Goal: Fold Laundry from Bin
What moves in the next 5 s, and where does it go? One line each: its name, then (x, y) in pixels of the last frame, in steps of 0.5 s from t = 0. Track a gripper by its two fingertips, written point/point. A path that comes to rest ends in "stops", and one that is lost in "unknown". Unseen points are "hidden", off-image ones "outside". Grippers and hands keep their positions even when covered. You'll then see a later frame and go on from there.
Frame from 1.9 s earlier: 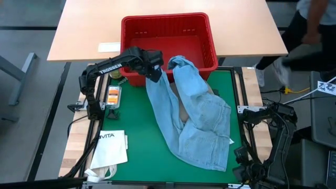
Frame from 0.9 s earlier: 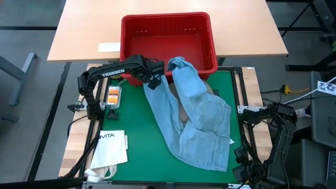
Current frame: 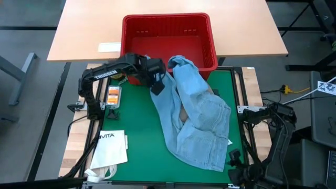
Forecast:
light blue jeans: (193, 117) (193, 119) (194, 120) (195, 123) (197, 127) (197, 129) stops
left gripper: (161, 80)/(160, 78) (159, 98)/(159, 96) (157, 117)/(157, 114) (150, 129)/(150, 127) (141, 139)/(142, 137) (135, 145)/(136, 143) (135, 145)/(136, 144) (137, 144)/(134, 142) (141, 142)/(134, 139) (150, 141)/(142, 138) (156, 141)/(151, 135)
right gripper: (229, 170)/(234, 165) (222, 169)/(227, 165) (215, 168)/(220, 165) (219, 167)/(223, 165) (226, 167)/(228, 166) (229, 167)/(230, 166) stops

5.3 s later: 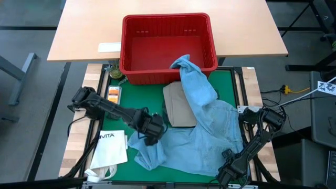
light blue jeans: (195, 130) (195, 130) (195, 130) (195, 130) (194, 131) (192, 131) (190, 132) (186, 132) stops
left gripper: (155, 136)/(156, 127) (156, 133)/(158, 122) (156, 132)/(159, 122) (156, 130)/(157, 127) (149, 134)/(149, 132) (136, 143)/(137, 141) (117, 148)/(119, 147) (101, 147)/(102, 145) (99, 147)/(101, 145) (98, 146)/(100, 145) (89, 145)/(91, 144)
right gripper: (229, 167)/(230, 166) (229, 167)/(230, 166) (229, 167)/(230, 166) (229, 167)/(230, 166) (229, 167)/(230, 166) (229, 167)/(230, 166) (229, 166)/(232, 165) (227, 165)/(233, 162) (211, 162)/(217, 158) (193, 154)/(197, 150) (190, 156)/(191, 155)

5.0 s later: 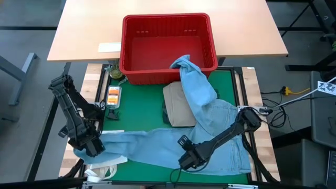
light blue jeans: (184, 132) (183, 133) (184, 133) (187, 133) (190, 133) (193, 133) (196, 132) stops
left gripper: (89, 145)/(91, 144) (82, 147)/(83, 146) (91, 150)/(93, 148) (107, 148)/(109, 147) (123, 146)/(124, 145) (141, 145)/(143, 144) (164, 144)/(165, 142) (167, 142)/(169, 139) (165, 141)/(169, 135) (149, 153)/(149, 149) (140, 165)/(133, 164)

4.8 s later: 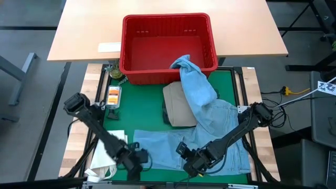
left gripper: (140, 164)/(134, 162) (140, 167)/(132, 166) (140, 167)/(132, 166) (140, 167)/(132, 166) (136, 166)/(134, 165) (135, 165)/(134, 165) (136, 165)/(134, 165) (136, 165)/(134, 165) (138, 166)/(136, 165) (140, 167)/(139, 167) (141, 170)/(139, 169)
right gripper: (186, 160)/(188, 158) (184, 163)/(188, 160) (186, 163)/(192, 161) (186, 165)/(193, 164) (185, 166)/(193, 166) (187, 165)/(190, 165) (190, 164)/(192, 164) (195, 164)/(197, 164) (199, 166)/(201, 166) (202, 168)/(204, 168) (202, 169)/(203, 169)

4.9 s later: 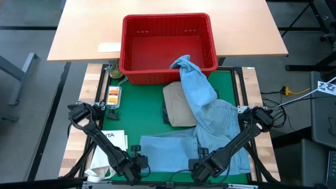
left gripper: (141, 170)/(139, 169) (141, 171)/(140, 170) (142, 165)/(141, 164) (143, 159)/(142, 159) (145, 149)/(144, 148) (144, 149)/(142, 148) (143, 160)/(142, 160) (142, 166)/(139, 166) (139, 169)/(136, 169) (136, 172)/(132, 171) (133, 158)/(124, 156)
right gripper: (202, 169)/(203, 169) (202, 170)/(204, 170) (199, 161)/(201, 161) (196, 152)/(197, 152) (191, 146)/(192, 146) (191, 141)/(193, 141) (194, 153)/(196, 152) (194, 160)/(196, 159) (193, 164)/(196, 162) (192, 167)/(195, 165) (191, 164)/(198, 159)

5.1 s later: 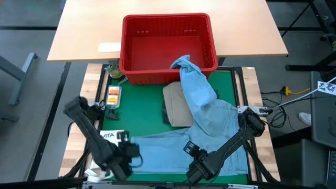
left gripper: (131, 155)/(123, 153) (120, 144)/(116, 138) (123, 148)/(126, 140) (122, 148)/(126, 140) (124, 149)/(128, 142) (129, 152)/(132, 147) (130, 151)/(131, 149) (128, 148)/(129, 146) (126, 145)/(127, 144) (129, 143)/(130, 141) (142, 142)/(143, 141)
right gripper: (192, 163)/(198, 157) (201, 165)/(207, 159) (207, 165)/(214, 160) stops

